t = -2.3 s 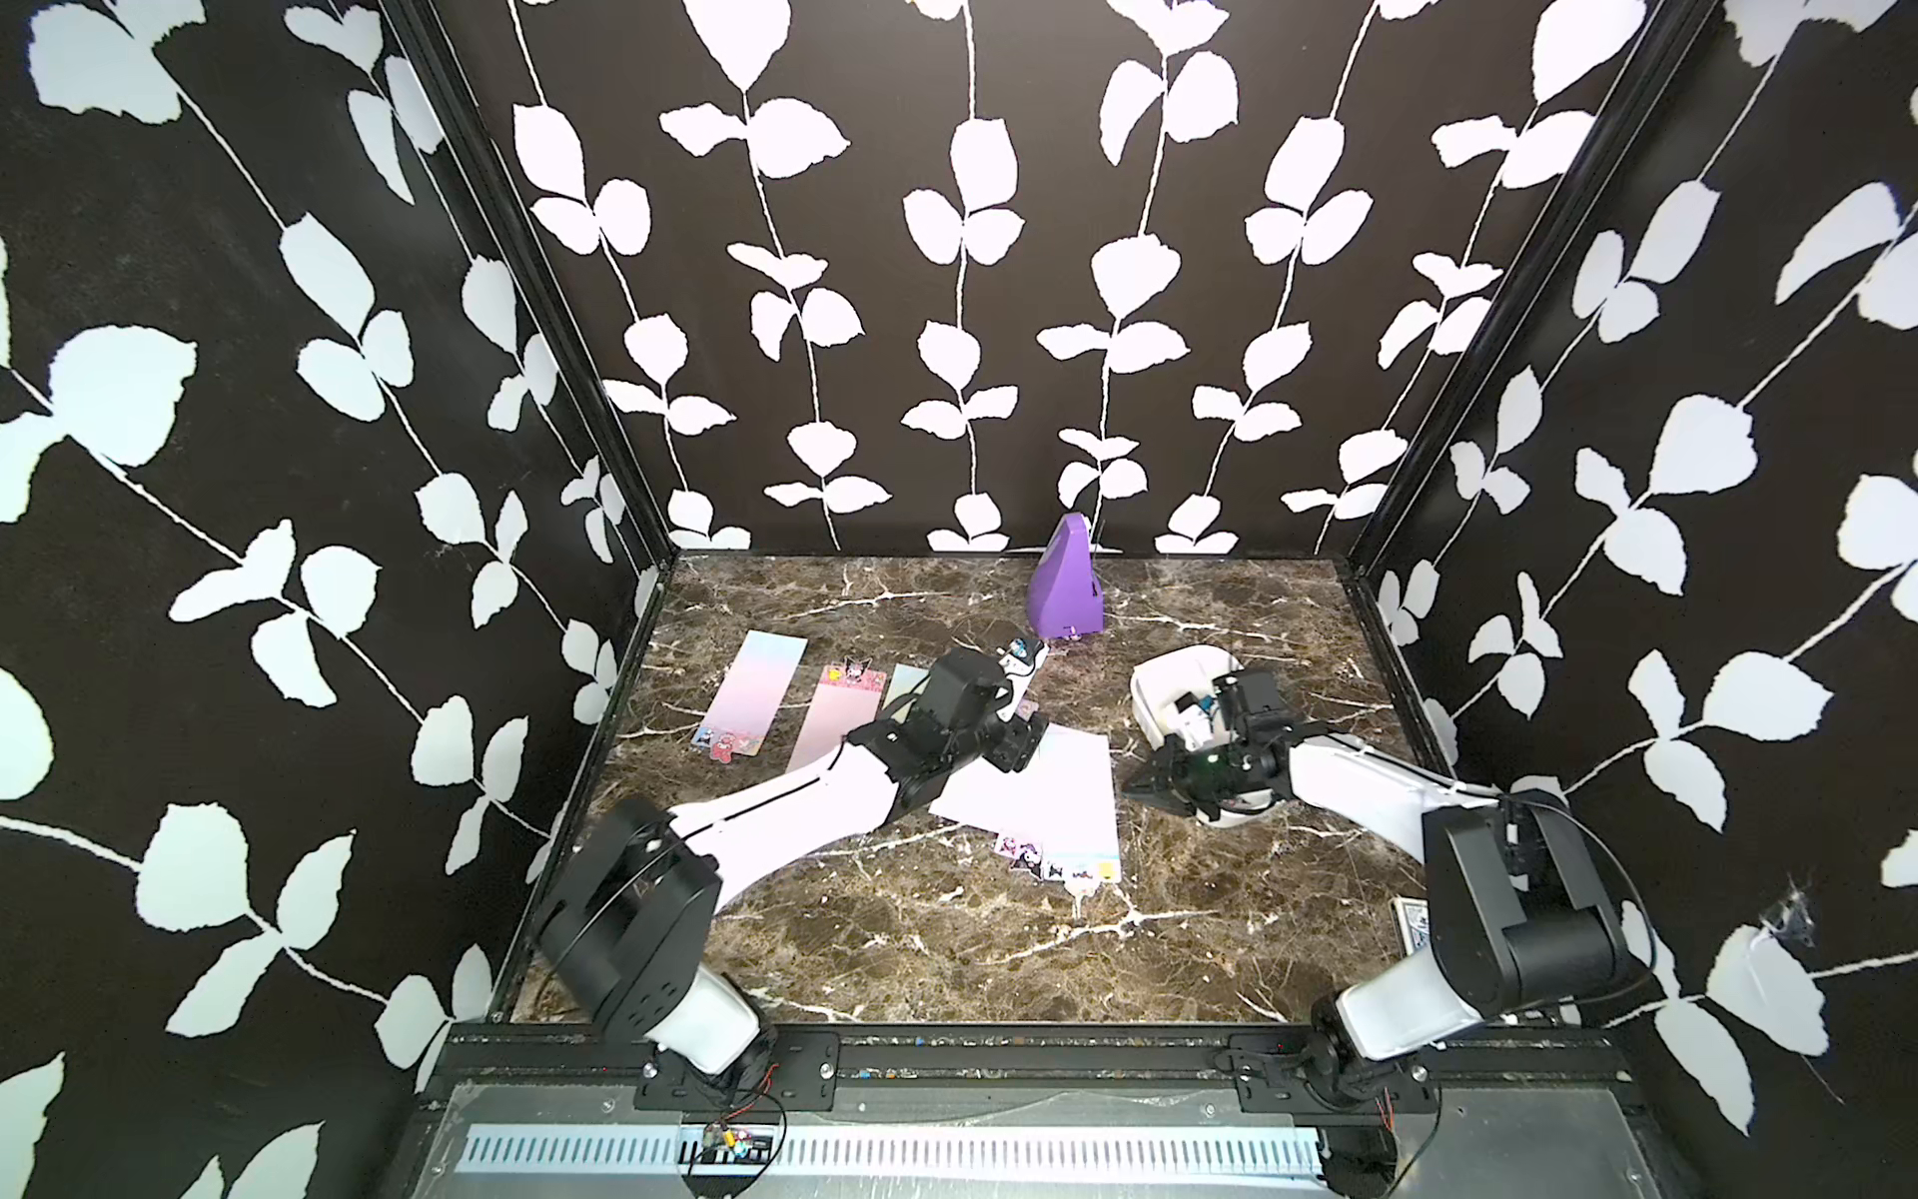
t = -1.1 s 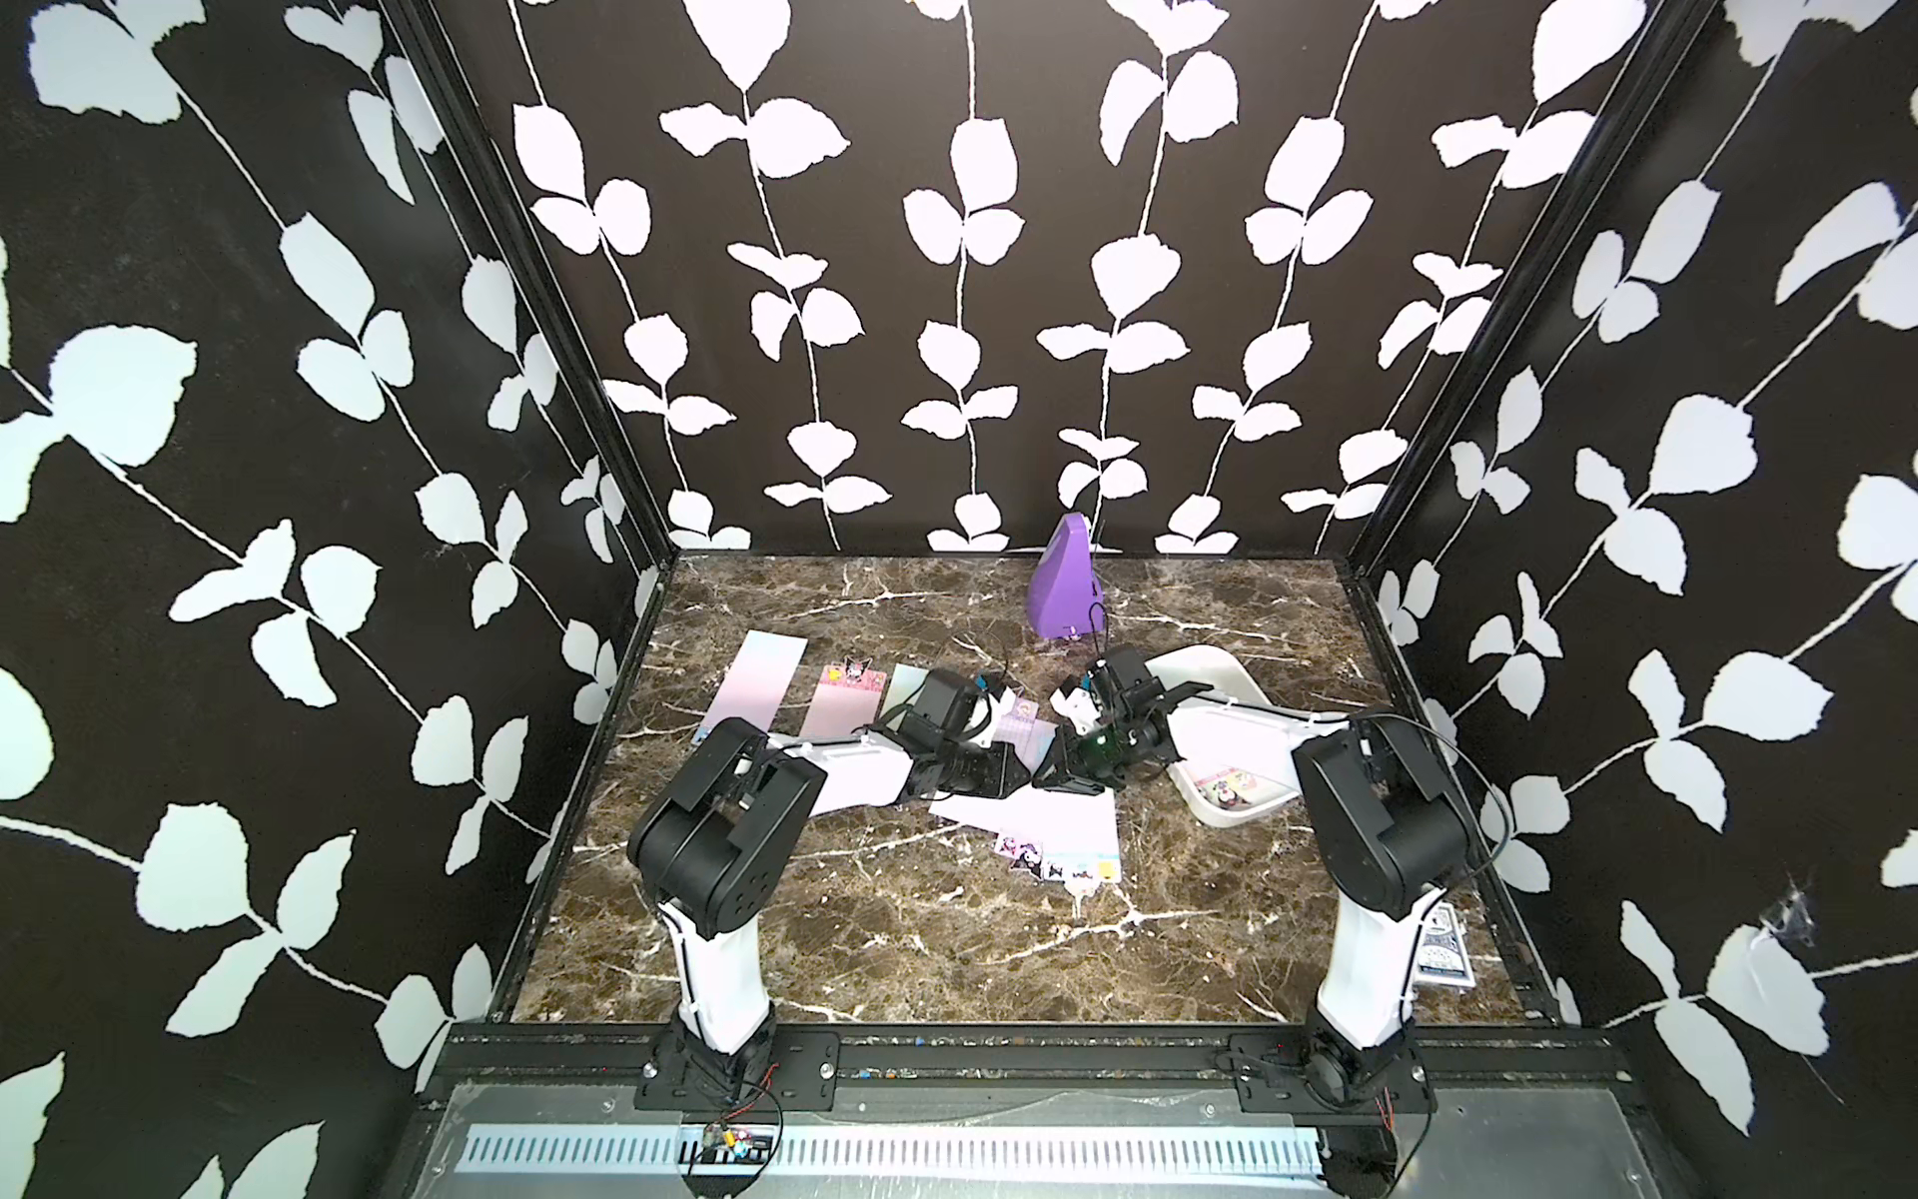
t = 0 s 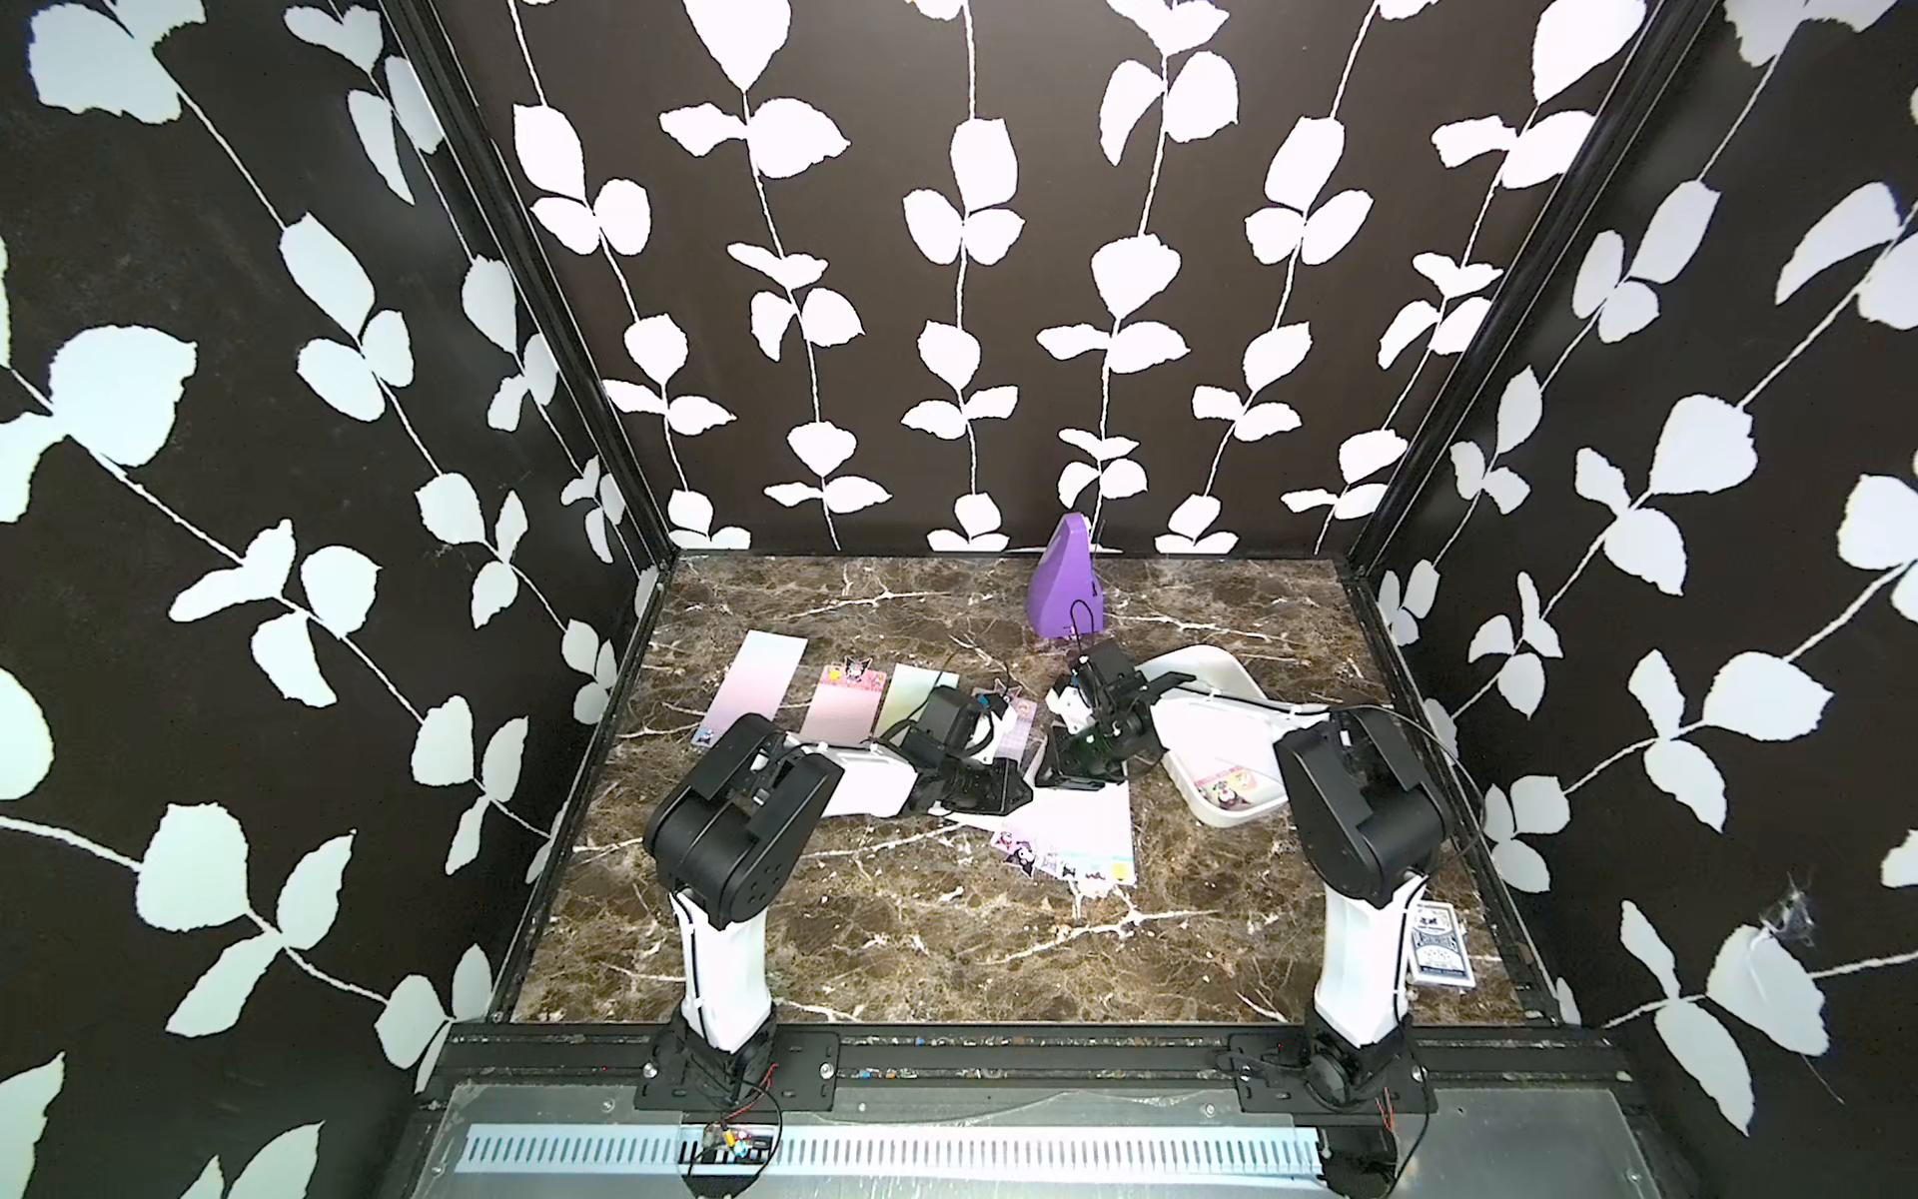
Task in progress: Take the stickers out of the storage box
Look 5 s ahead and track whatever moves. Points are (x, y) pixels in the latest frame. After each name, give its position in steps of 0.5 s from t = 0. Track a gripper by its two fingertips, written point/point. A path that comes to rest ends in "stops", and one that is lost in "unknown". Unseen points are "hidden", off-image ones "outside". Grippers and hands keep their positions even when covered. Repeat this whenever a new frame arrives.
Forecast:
light blue sticker sheet: (1094, 815) (1101, 815) (1109, 815) (1124, 815) stops
robot's left gripper: (1024, 797)/(1030, 798) (1024, 797)/(1029, 797) (1025, 797)/(1028, 797) (1025, 796)/(1028, 797) (1025, 796)/(1028, 796) (1027, 793)/(1030, 793) (1044, 755)/(1065, 756) (1133, 701)/(1168, 707) (1155, 709)/(1190, 713) (1157, 718)/(1192, 721) (1150, 704)/(1183, 707)
robot's right gripper: (1037, 782)/(1052, 784) (1082, 784)/(1099, 786) (1043, 765)/(1059, 765) (1093, 759)/(1111, 760) (1134, 770)/(1151, 771) (1126, 768)/(1143, 771) (1215, 688)/(1247, 697) (1237, 732)/(1279, 748) (1241, 736)/(1287, 749) (1210, 715)/(1248, 732) (1209, 711)/(1242, 731)

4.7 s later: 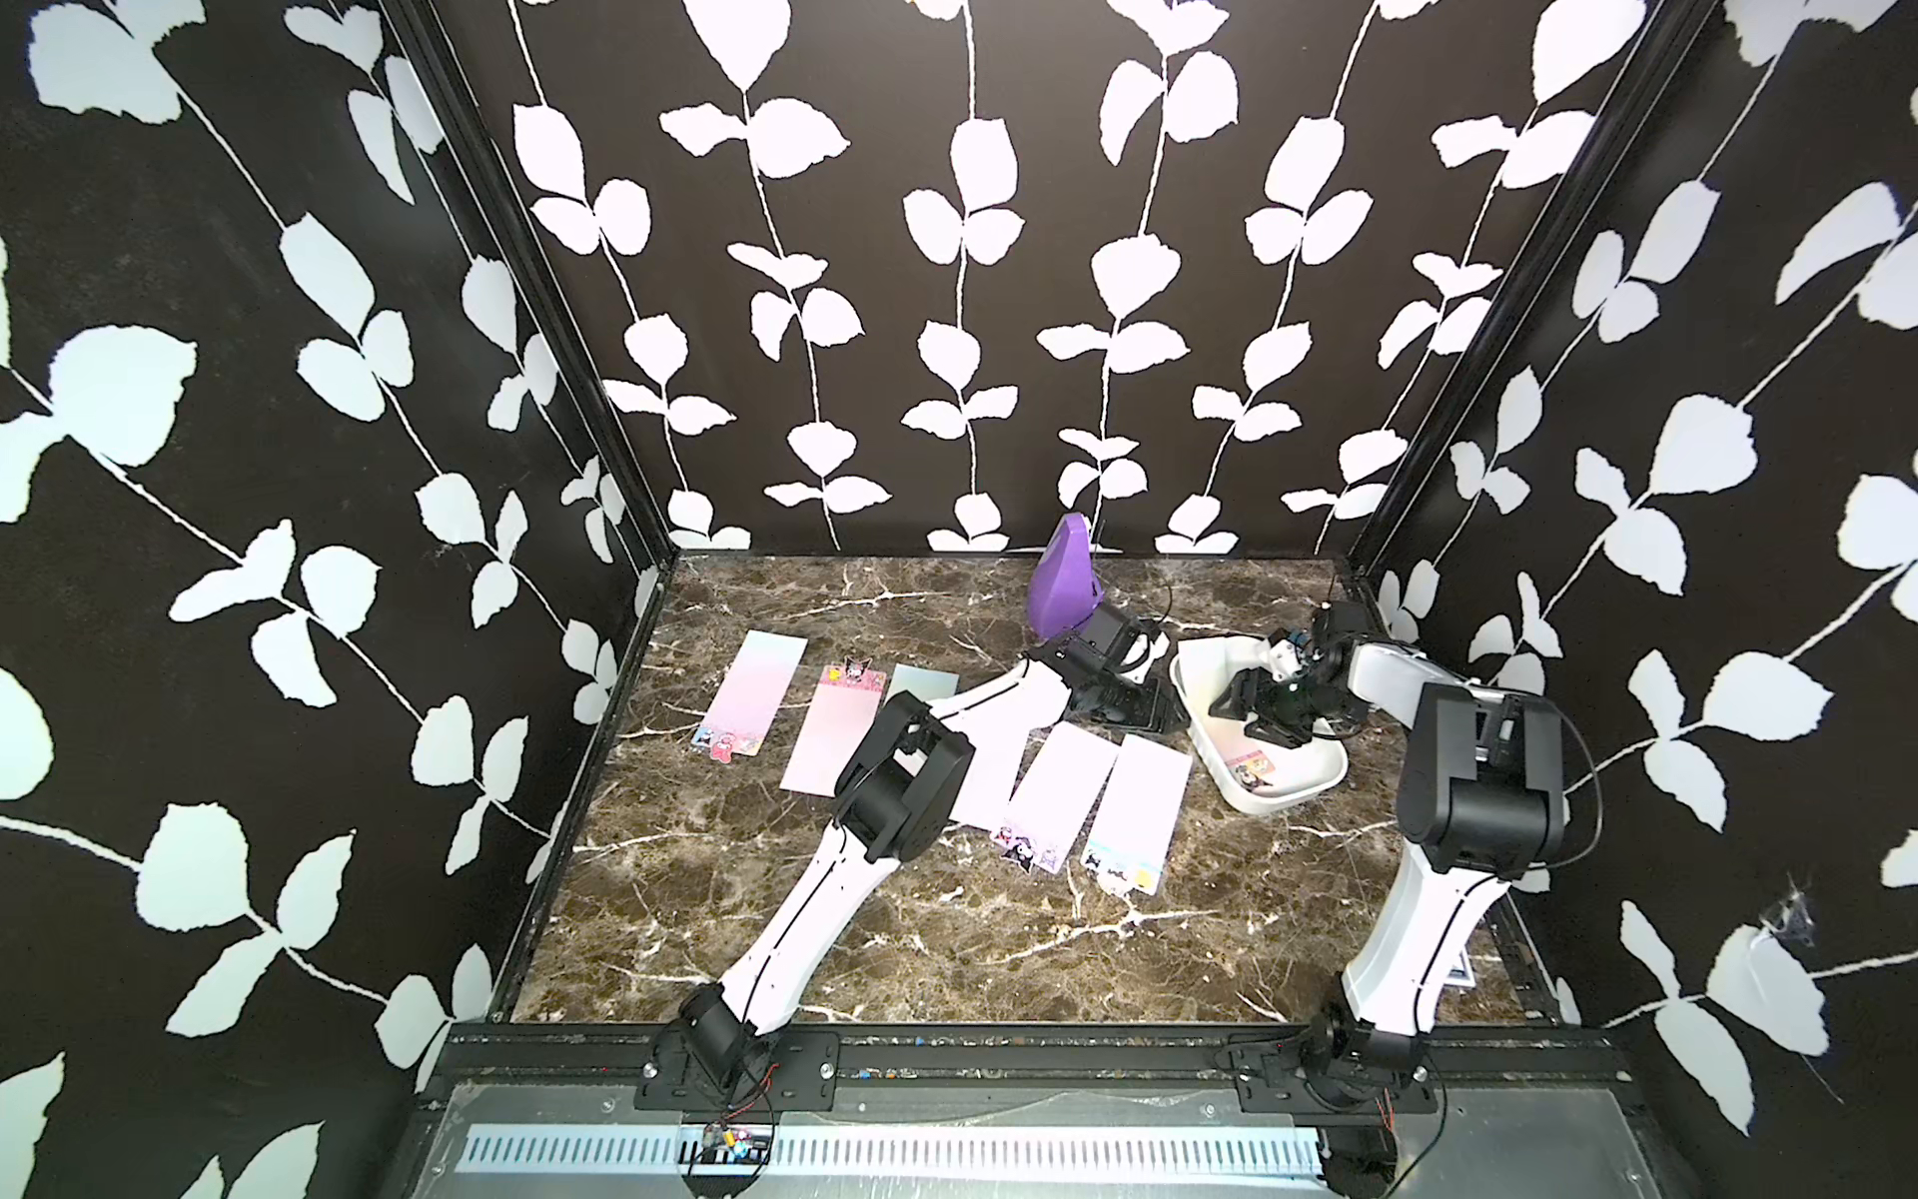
blue, yellow and pink sticker sheet: (1238, 722) (1238, 722) (1238, 722) (1238, 722) (1240, 719) (1243, 715) (1247, 710) (1212, 705) (1178, 700) (1127, 695) (1037, 707)
robot's left gripper: (1157, 721)/(1191, 724) (1147, 670)/(1175, 671) (1180, 620)/(1202, 621) (1175, 651)/(1189, 651) (1186, 650)/(1187, 650) (1193, 652)/(1194, 652) (1216, 639)/(1216, 639) (1218, 608)/(1219, 608) (1190, 613)/(1191, 613) (1131, 639)/(1131, 639) (1059, 679)/(1060, 680)
robot's right gripper: (1209, 712)/(1243, 732) (1209, 710)/(1242, 731) (1209, 711)/(1242, 732) (1209, 711)/(1241, 732) (1209, 711)/(1241, 732) (1219, 711)/(1253, 734) (1263, 683)/(1309, 708) (1276, 687)/(1323, 716) (1248, 678)/(1284, 709) (1197, 674)/(1221, 709) (1144, 675)/(1169, 707)

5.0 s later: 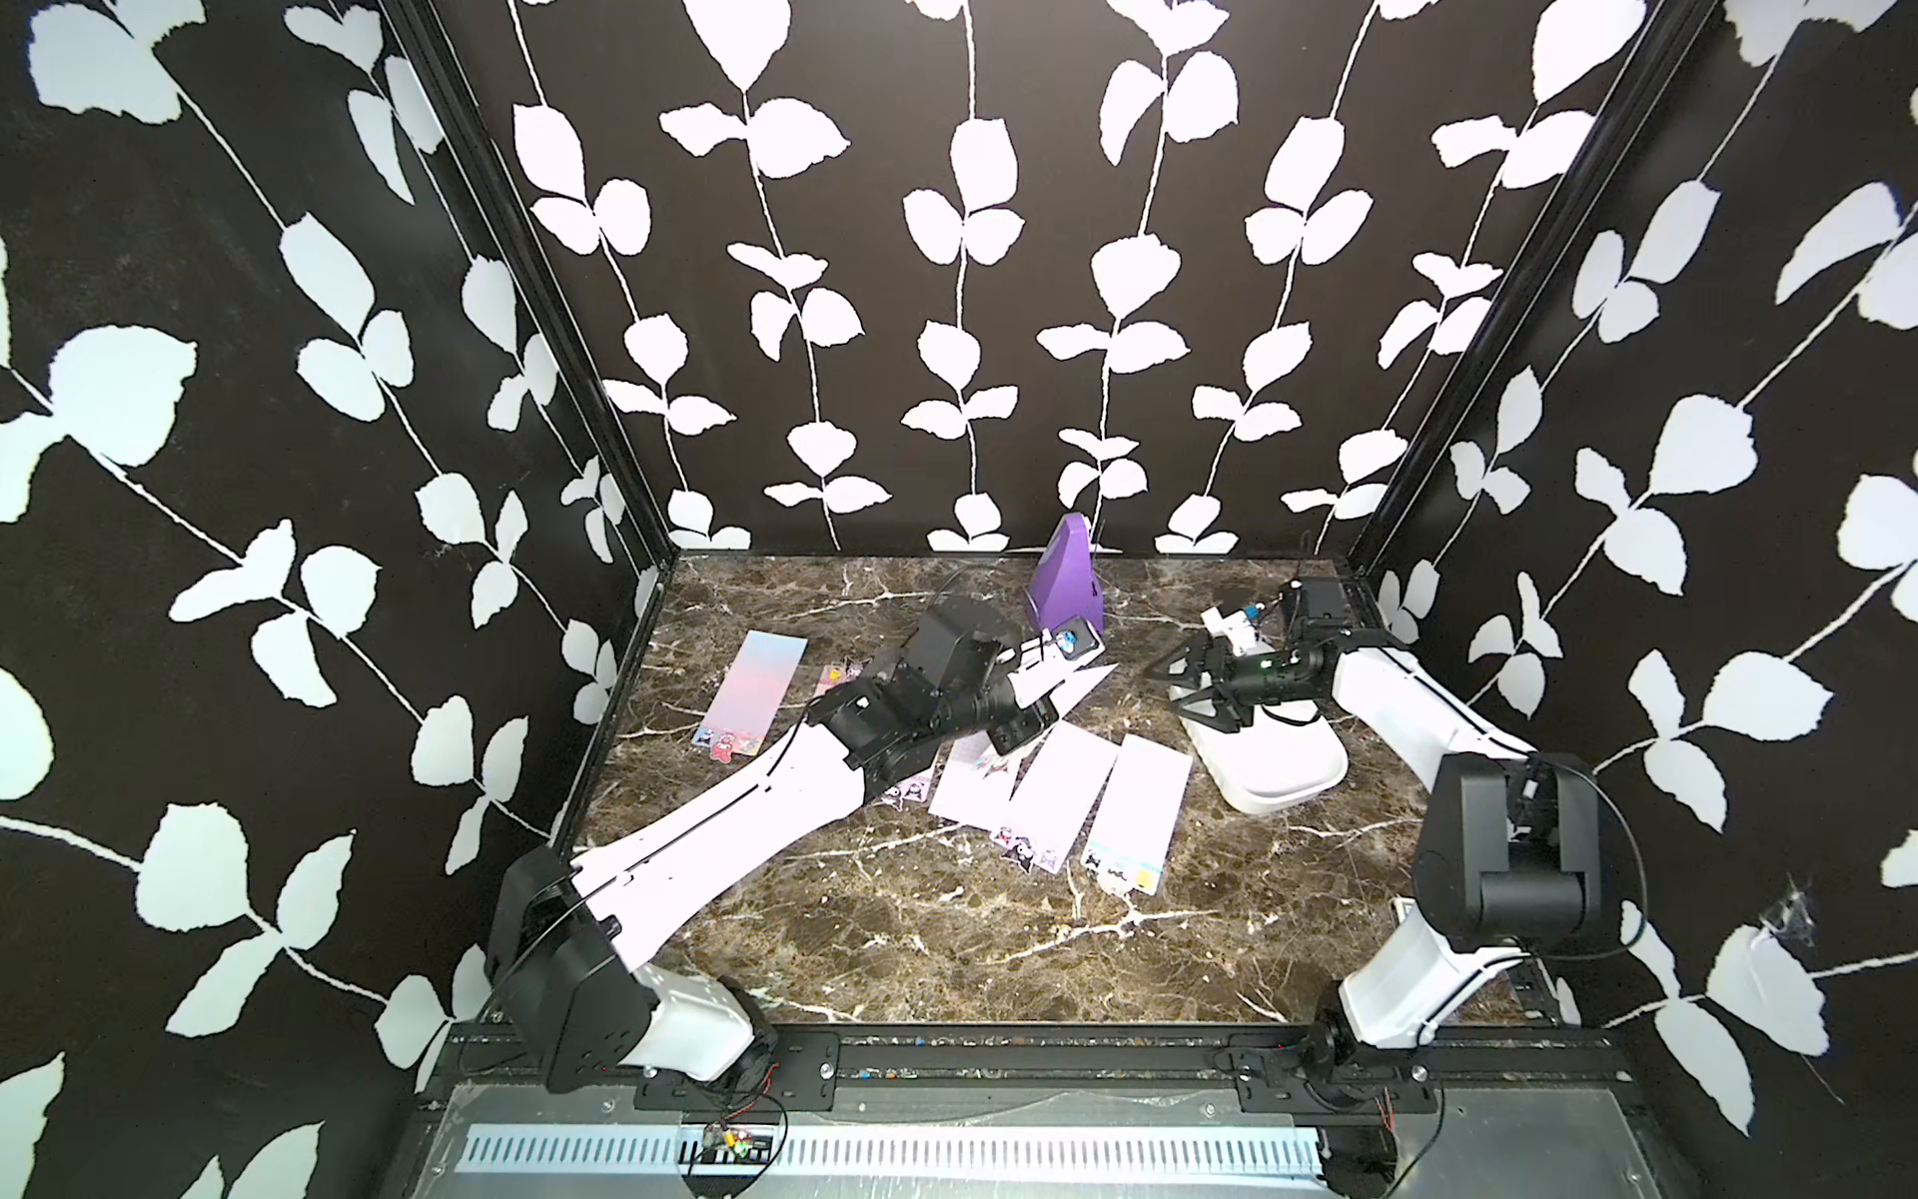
blue, yellow and pink sticker sheet: (1037, 707) (1004, 695) (1001, 689) (992, 693) (983, 696) (974, 703) (968, 713) (968, 718) (888, 769) (867, 858) (878, 920)
robot's left gripper: (1059, 679)/(1059, 680) (1024, 662)/(1024, 662) (1004, 641)/(1005, 642) (994, 649)/(994, 649) (988, 641)/(989, 641) (996, 641)/(997, 642) (996, 640)/(997, 641) (898, 630)/(965, 644) (837, 646)/(903, 640) stops
robot's right gripper: (1144, 675)/(1169, 707) (1087, 684)/(1112, 713) (1012, 738)/(1050, 741) (961, 776)/(1007, 765) (938, 758)/(986, 749) (933, 750)/(982, 744) (972, 741)/(974, 740) (986, 729)/(988, 729) (911, 794)/(912, 794) (868, 836)/(870, 836) (901, 900)/(904, 900)

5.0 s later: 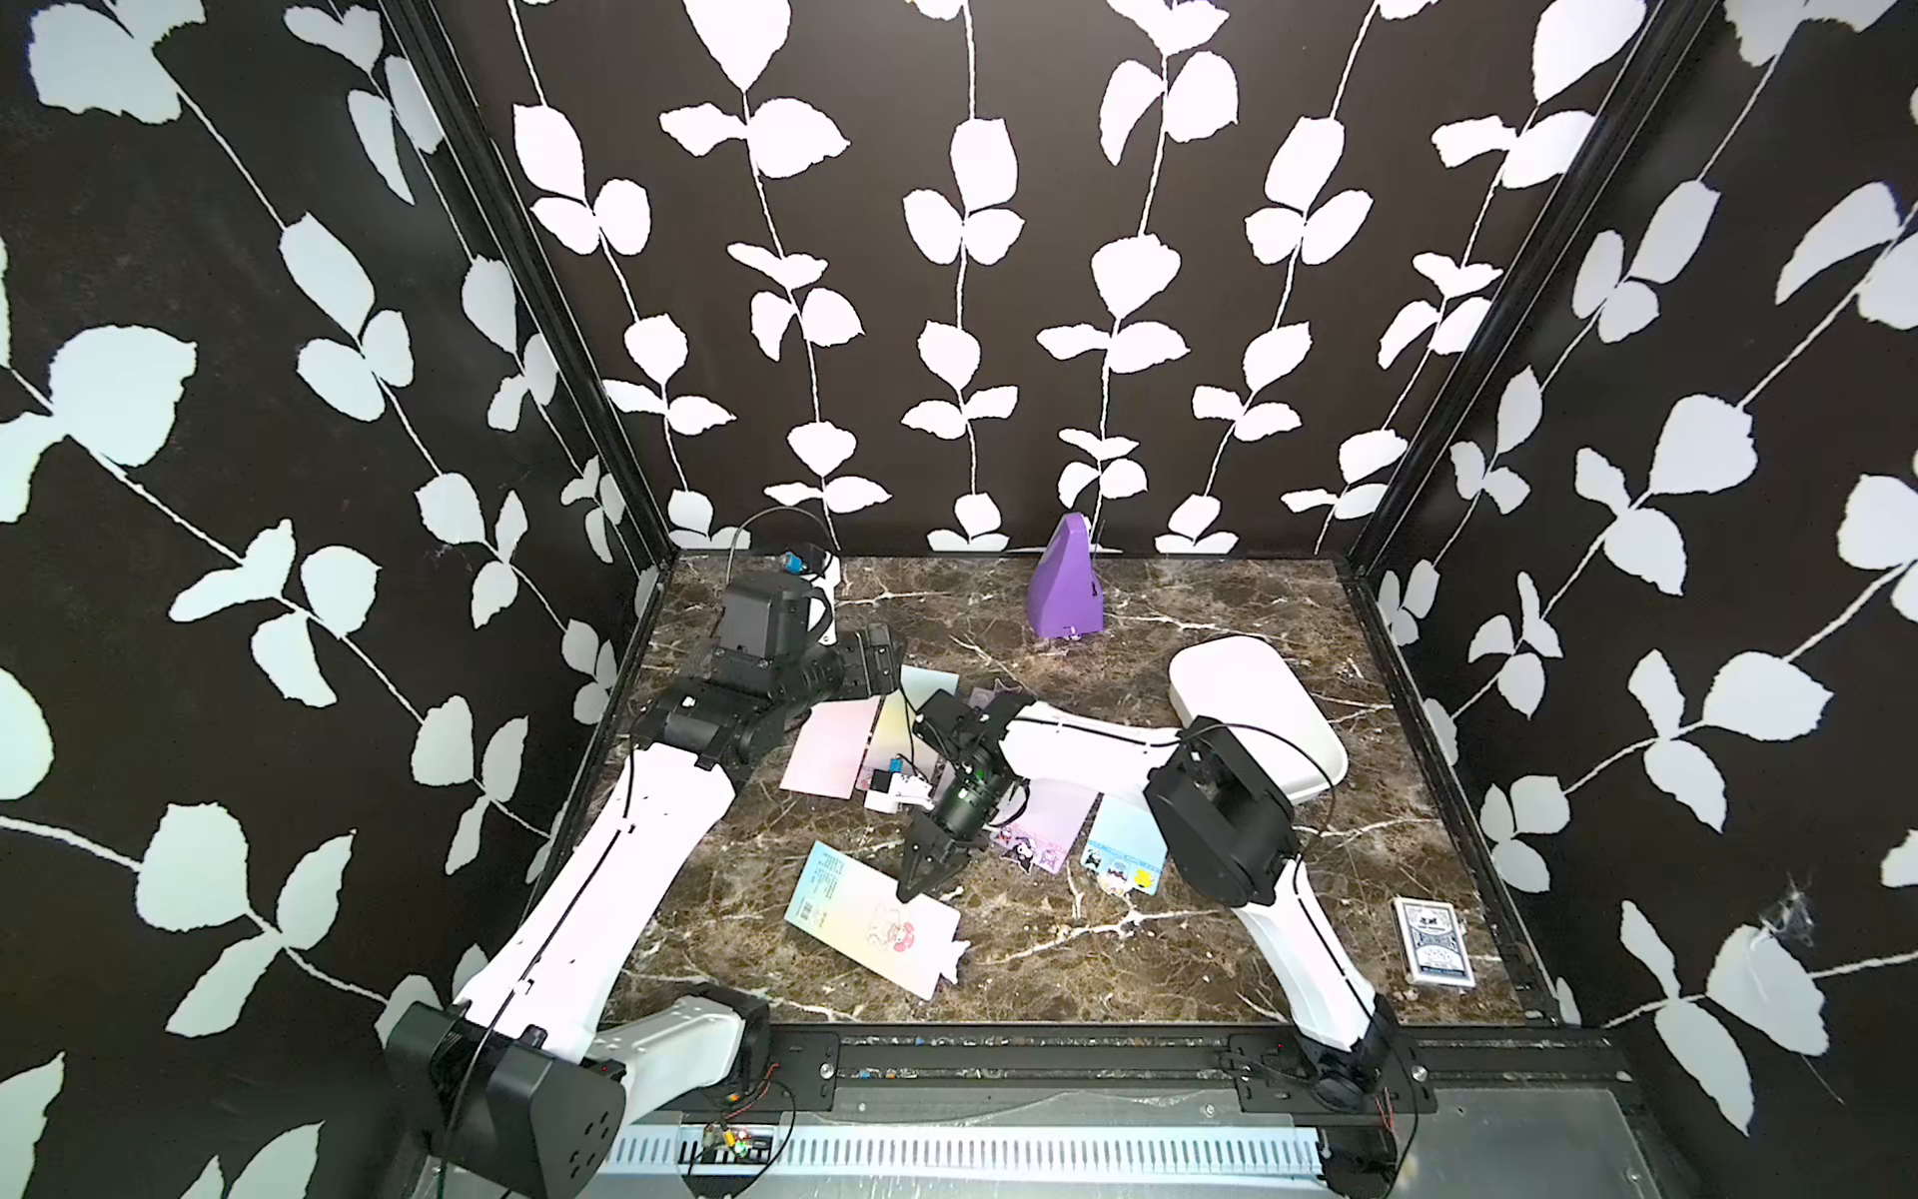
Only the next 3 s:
robot's left gripper: (836, 648)/(901, 641) (836, 647)/(902, 641) (838, 648)/(904, 642) (808, 656)/(878, 649) (737, 673)/(821, 661) (704, 724)/(782, 707) (691, 722)/(768, 708)
robot's right gripper: (901, 900)/(904, 900) (903, 881)/(909, 880) (913, 861)/(929, 854) (965, 767)/(986, 753) (1084, 679)/(1144, 654) (1305, 709)/(1389, 734) (1287, 724)/(1367, 743)

